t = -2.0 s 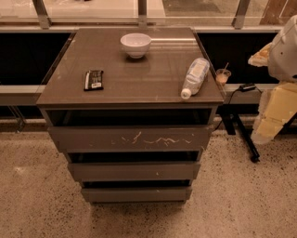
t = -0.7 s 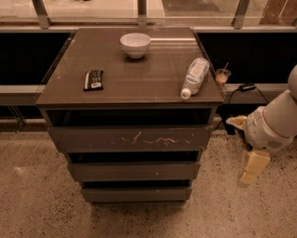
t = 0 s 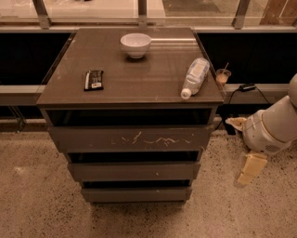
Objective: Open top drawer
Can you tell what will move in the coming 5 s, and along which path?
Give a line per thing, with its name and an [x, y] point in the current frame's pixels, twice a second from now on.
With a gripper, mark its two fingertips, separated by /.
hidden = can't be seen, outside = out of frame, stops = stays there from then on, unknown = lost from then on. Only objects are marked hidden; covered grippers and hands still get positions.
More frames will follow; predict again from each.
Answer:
scratched gray drawer: [131, 135] [131, 135] [131, 135] [131, 135] [131, 135] [131, 135] [131, 135] [131, 136] [130, 138] [129, 141] [129, 143]
robot gripper: [226, 121]/[239, 185] [208, 113]/[218, 174] [192, 110]/[199, 170] [187, 117]/[193, 173] [189, 119]/[193, 172] [189, 120]/[192, 163] [188, 122]/[189, 150] [185, 124]/[186, 146] [180, 126]/[180, 147] [174, 134]/[176, 153] [170, 135]/[179, 164]

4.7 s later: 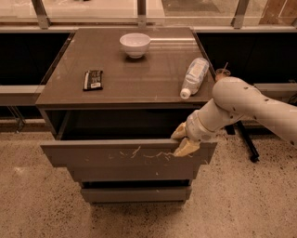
scratched gray drawer: [129, 142] [129, 144] [129, 145] [129, 145] [128, 146] [128, 149] [128, 151] stops
robot gripper: [172, 137]/[175, 155] [169, 134]/[181, 169] [168, 126]/[188, 179] [171, 135]/[188, 182] [174, 144]/[186, 177] [176, 151]/[182, 168] [178, 157]/[182, 168] [178, 158]/[182, 170] [177, 147]/[190, 178] [174, 142]/[196, 190] [171, 156]/[185, 187]

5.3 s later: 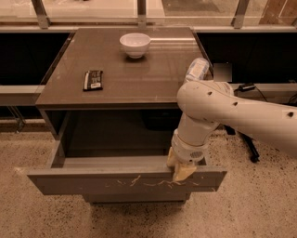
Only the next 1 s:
scratched gray drawer: [127, 156] [127, 159] [127, 162]
robot gripper: [168, 165]/[175, 180] [165, 158]/[179, 182] [161, 150]/[184, 184]

